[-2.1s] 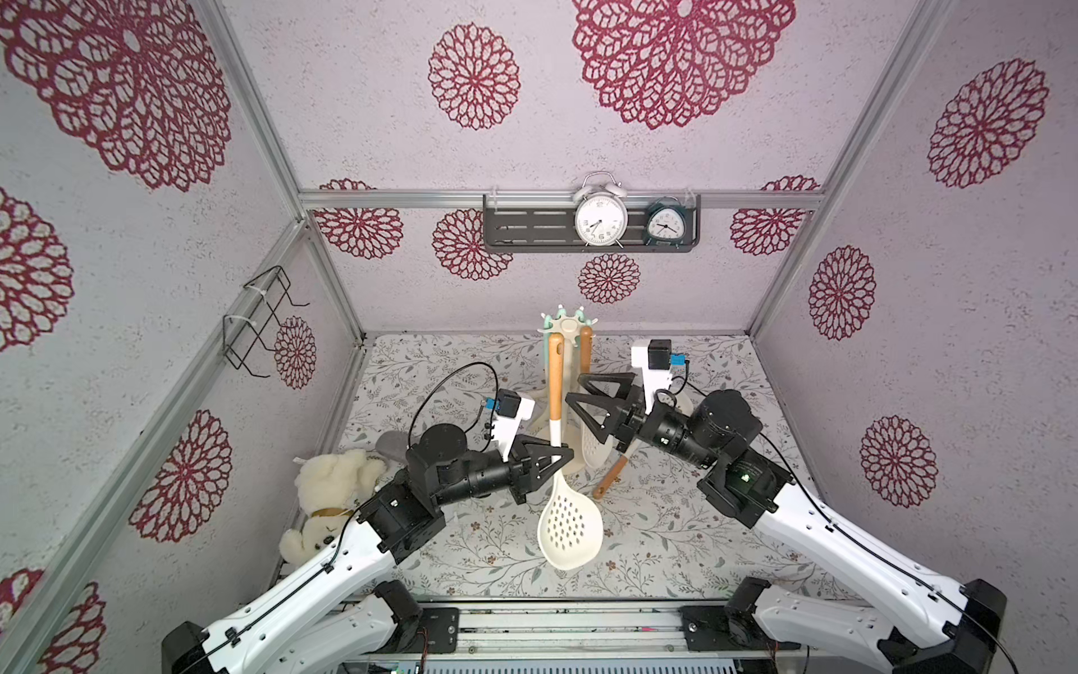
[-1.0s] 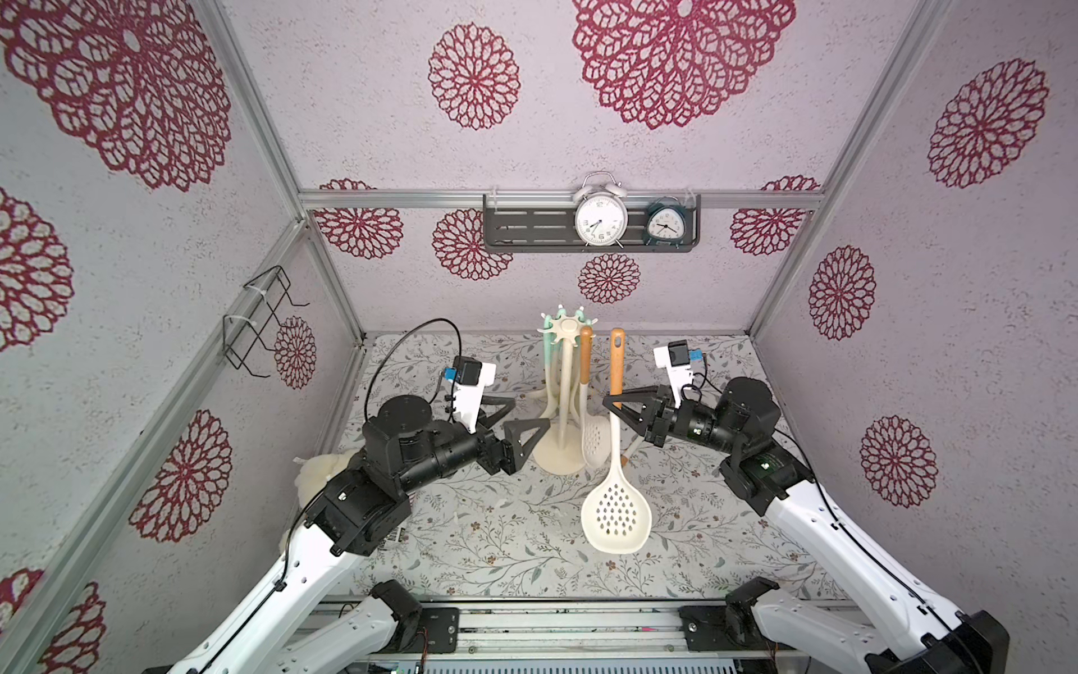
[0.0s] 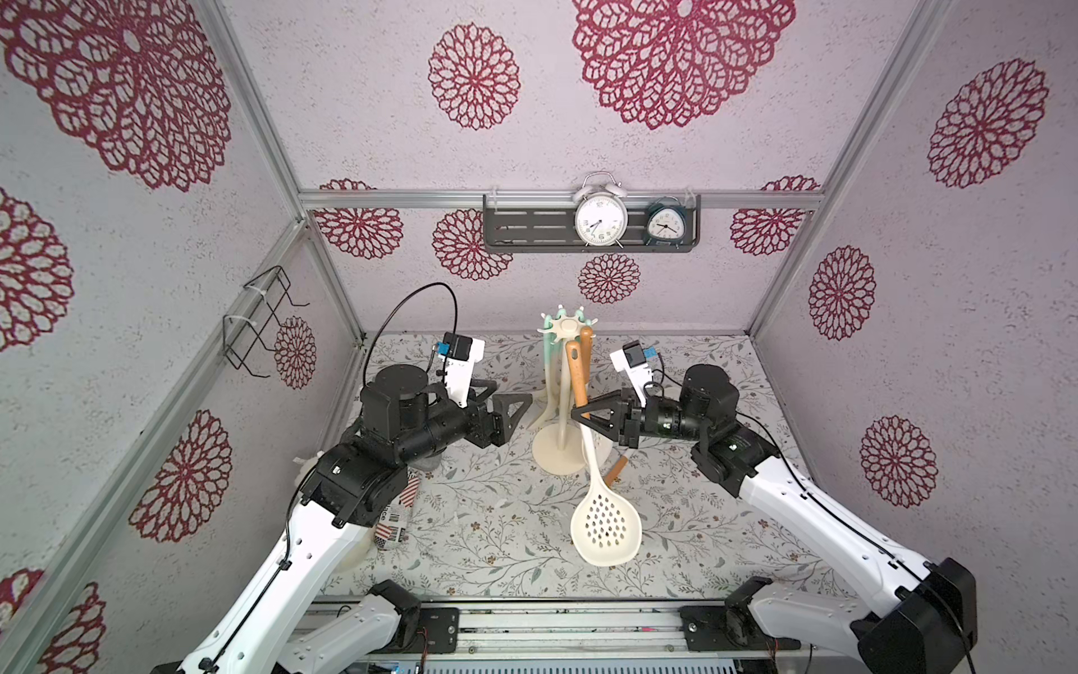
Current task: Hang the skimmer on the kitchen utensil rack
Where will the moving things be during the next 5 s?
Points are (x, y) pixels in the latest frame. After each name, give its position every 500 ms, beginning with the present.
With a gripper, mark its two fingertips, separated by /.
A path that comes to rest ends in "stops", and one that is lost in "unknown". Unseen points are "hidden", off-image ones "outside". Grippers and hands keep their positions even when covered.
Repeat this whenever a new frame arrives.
cream skimmer with wooden handle: (598, 467) (592, 460) (586, 455) (581, 449) (579, 447) (579, 447) (586, 435) (564, 413) stops
robot's left gripper: (497, 385)/(530, 399) (499, 388)/(532, 401) (502, 390)/(535, 402) (505, 372)/(545, 382) (530, 360)/(570, 369) (551, 361)/(580, 366) (557, 360)/(580, 362) (549, 358)/(578, 359) (512, 392)/(554, 403) (496, 443)/(531, 449) (498, 433)/(522, 434)
robot's right gripper: (572, 412)/(573, 409) (571, 408)/(572, 406) (572, 404)/(572, 402) (568, 399)/(568, 396) (568, 397)/(569, 395) (568, 398)/(569, 396) (570, 397)/(573, 393) (576, 417)/(587, 413) (632, 438)/(670, 444) (676, 429)/(711, 436) (692, 422)/(715, 423)

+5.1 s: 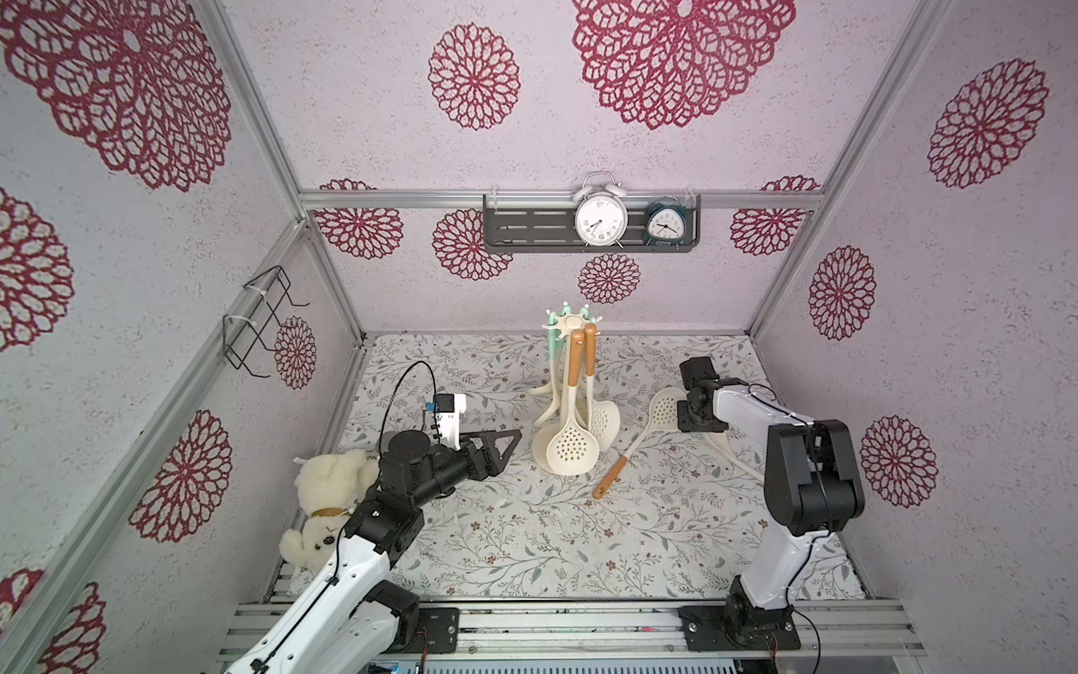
cream skimmer with wooden handle: (746, 463) (741, 467) (723, 424) (681, 350) (602, 278) (485, 292) (472, 302) (465, 305) (458, 306) (440, 311) (447, 346)
robot's left gripper: (497, 434)/(520, 434) (489, 436)/(513, 435) (460, 400)/(496, 400) (452, 345)/(494, 344) (420, 298)/(461, 284) (391, 283)/(424, 263) (424, 288)/(450, 268) (460, 290)/(476, 278) (471, 284)/(475, 281) (428, 277)/(433, 275) (455, 322)/(459, 323)
robot's right gripper: (692, 424)/(711, 424) (704, 426)/(706, 426) (696, 373)/(699, 373) (661, 358)/(663, 356) (587, 312)/(588, 309) (488, 366)/(487, 363) (476, 371)/(475, 368) (472, 374)/(470, 371) (471, 377)/(469, 374) (495, 376)/(488, 327) (532, 265)/(554, 223)

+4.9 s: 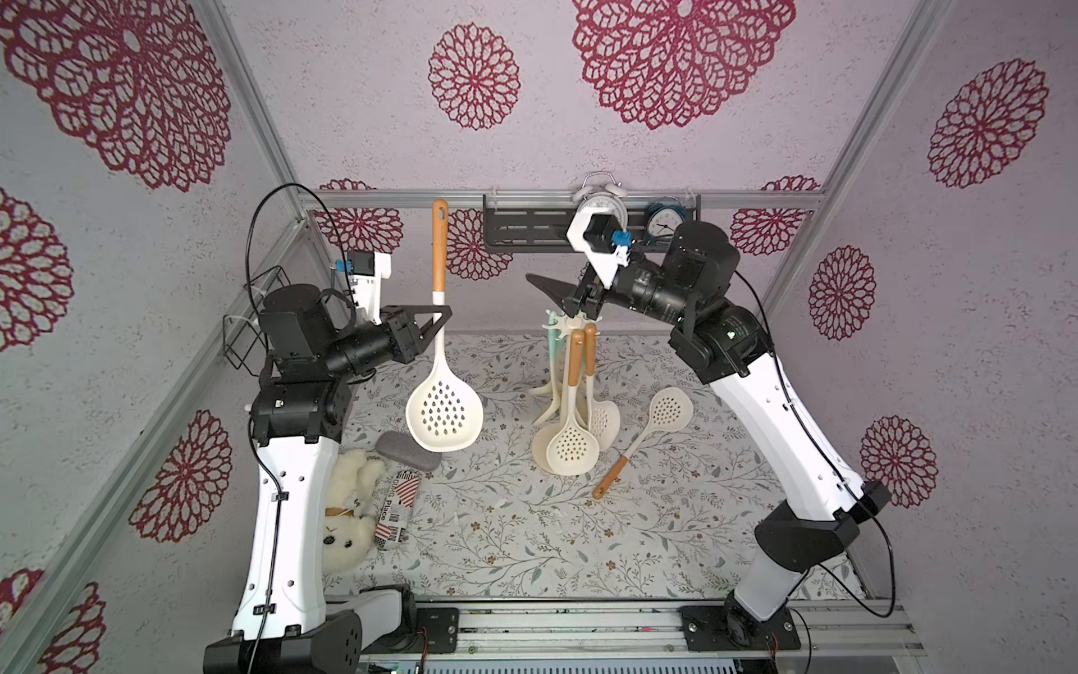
cream skimmer with wooden handle: (441, 340) (470, 370) (489, 387) (501, 386) (509, 415) (505, 440) (494, 441) (492, 450) (492, 462) (504, 452) (511, 449)
robot's left gripper: (445, 311)/(449, 311) (496, 354)/(499, 358) (510, 359)/(513, 364) (510, 359)/(531, 380) (496, 365)/(529, 387) (522, 362)/(544, 378) (531, 366)/(540, 372) (528, 377)/(537, 383) (523, 396)/(532, 401) (538, 383)/(547, 386) (543, 383)/(552, 387)
robot's right gripper: (528, 276)/(550, 230) (527, 272)/(538, 244) (524, 270)/(526, 260) (521, 282)/(523, 278) (528, 316)/(534, 313) (528, 335)/(534, 335) (529, 331)/(534, 330) (532, 330)/(547, 328) (628, 335)/(657, 327) (644, 369)/(672, 366) (648, 370)/(675, 366)

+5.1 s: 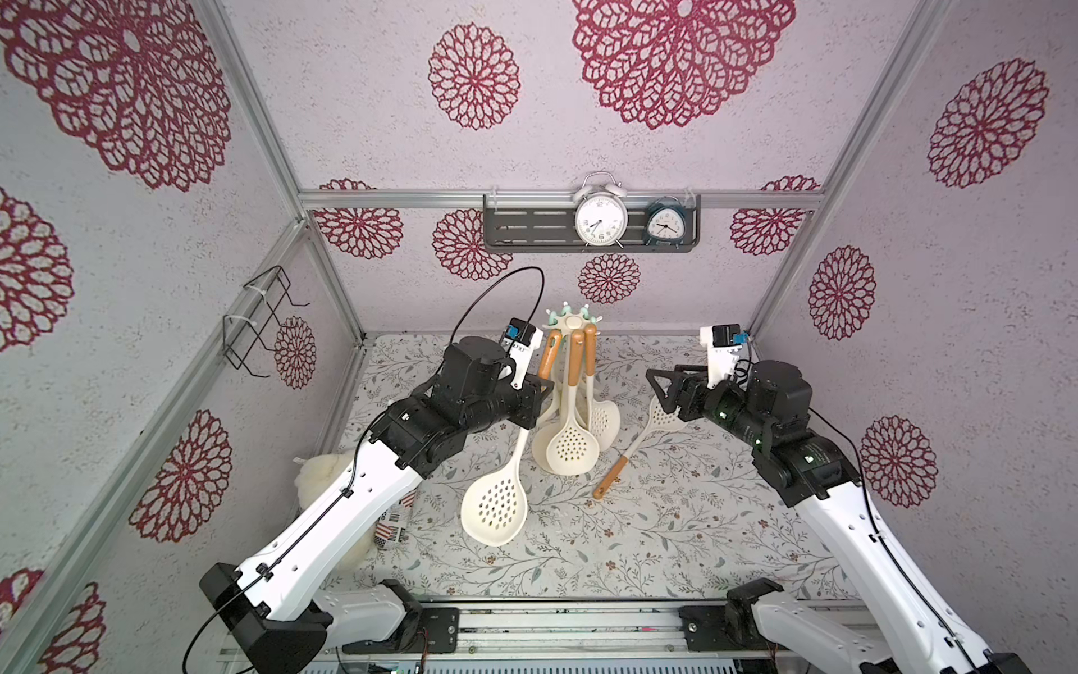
cream skimmer with wooden handle: (512, 448) (528, 441) (543, 431) (548, 421) stops
cream skimmer with wooden handle: (645, 438) (645, 438) (645, 438) (645, 438) (645, 438) (645, 438) (645, 438) (645, 438) (646, 437) (661, 427) (748, 376)
robot's left gripper: (544, 383)/(553, 387) (552, 380)/(560, 384) (559, 376)/(567, 380) (549, 376)/(571, 386) (511, 380)/(552, 398) (497, 438)/(533, 448) (501, 420)/(532, 427) (479, 383)/(515, 388) (479, 387)/(514, 391) (472, 394)/(508, 400) (462, 400)/(501, 403)
robot's right gripper: (648, 373)/(675, 368) (648, 374)/(675, 370) (648, 380)/(674, 375) (647, 388)/(680, 384) (655, 429)/(694, 434) (684, 424)/(711, 439) (692, 413)/(710, 425) (680, 405)/(693, 413) (676, 412)/(682, 414) (699, 411)/(700, 412) (812, 386)/(814, 388)

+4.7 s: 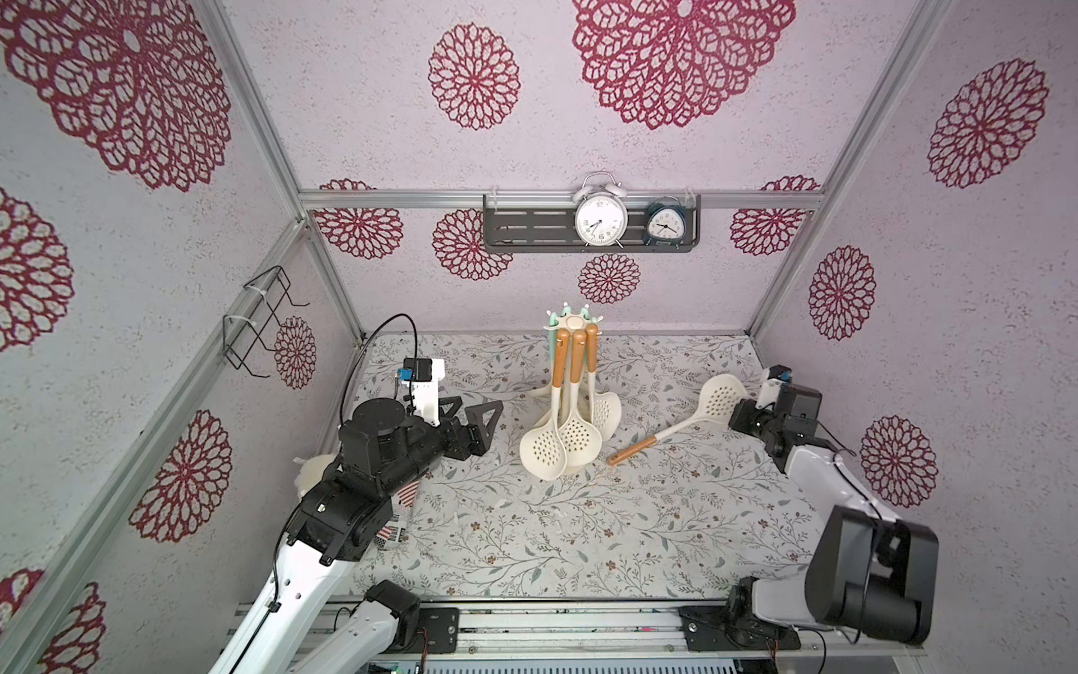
cream skimmer with wooden handle: (686, 418) (790, 349) (810, 278) (734, 273) (674, 270) (668, 275) (632, 310) (595, 391) (565, 457) stops
robot's left gripper: (462, 400)/(501, 405) (464, 389)/(503, 392) (488, 307)/(523, 310) (537, 261)/(569, 272) (557, 245)/(572, 250) (559, 241)/(563, 243) (538, 261)/(543, 263) (517, 323)/(523, 327) (516, 385)/(521, 391) stops
robot's right gripper: (738, 407)/(740, 408) (851, 372)/(854, 374) (871, 321)/(871, 323) (801, 295)/(801, 297) (749, 295)/(749, 296) (745, 299)/(745, 300) (753, 297)/(783, 311) (705, 314)/(766, 290) (589, 397)/(603, 354) (548, 465)/(547, 413) (539, 462)/(538, 436)

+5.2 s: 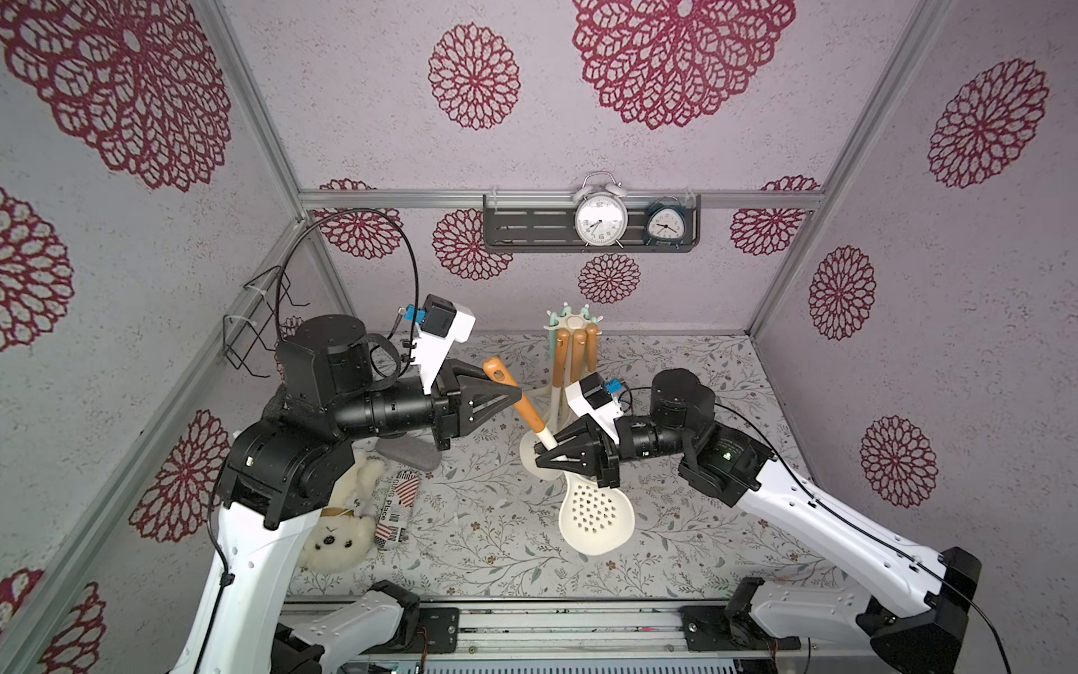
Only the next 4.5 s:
cream skimmer with wooden handle: (564, 465) (556, 421) (526, 399) (521, 394) (502, 406) (469, 427) (463, 434) (464, 418) (469, 415) (478, 415)
robot's left gripper: (512, 382)/(517, 390) (456, 337)/(497, 357) (490, 309)/(531, 324) (512, 301)/(544, 314) (529, 312)/(537, 315) (507, 352)/(515, 357) (526, 361)/(532, 367) (527, 356)/(533, 361) (531, 354)/(536, 359) (538, 355)/(543, 359)
robot's right gripper: (537, 456)/(537, 452) (541, 406)/(546, 402) (517, 383)/(524, 380) (511, 379)/(518, 376) (507, 383)/(517, 380) (581, 357)/(621, 339) (637, 340)/(660, 328) (643, 345)/(664, 329) stops

